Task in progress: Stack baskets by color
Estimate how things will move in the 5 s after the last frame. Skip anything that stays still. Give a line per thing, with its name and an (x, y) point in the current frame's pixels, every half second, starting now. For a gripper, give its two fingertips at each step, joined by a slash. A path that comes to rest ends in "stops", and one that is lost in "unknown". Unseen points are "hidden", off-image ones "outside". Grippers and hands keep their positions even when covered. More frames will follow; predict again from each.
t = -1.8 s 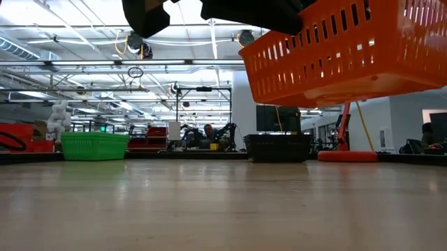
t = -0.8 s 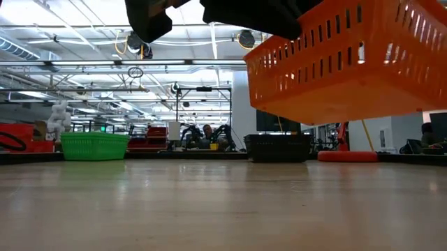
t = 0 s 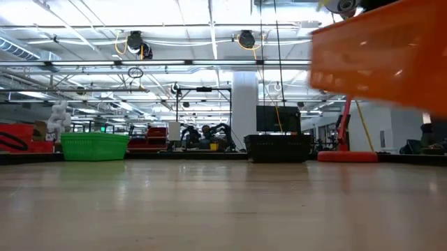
robot's left gripper: outside outside outside outside outside outside outside outside outside outside (147, 30)/(146, 29)
robot's right gripper: (376, 75)/(375, 76) outside outside outside outside outside outside outside outside (325, 6)/(325, 6) (326, 62)/(326, 62)

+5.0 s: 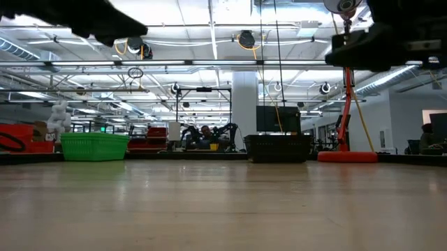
robot's left gripper: (147, 30)/(146, 29) (122, 53)/(122, 53) (114, 67)/(113, 66) (112, 71)/(112, 71) (112, 71)/(111, 71) (112, 71)/(111, 71) (112, 71)/(111, 71) (112, 71)/(111, 71) (110, 62)/(110, 62) (97, 41)/(97, 41) (98, 50)/(97, 49)
robot's right gripper: (326, 62)/(326, 62) (336, 80)/(336, 80) (339, 87)/(339, 87) (343, 98)/(343, 98) (350, 75)/(350, 75) (359, 62)/(359, 62) (368, 55)/(368, 55) (364, 61)/(364, 61) (363, 67)/(363, 67) stops

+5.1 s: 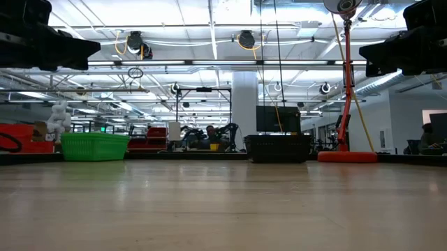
robot's left gripper: (97, 47)/(97, 47) (100, 56)/(99, 56) (104, 58)/(104, 58) stops

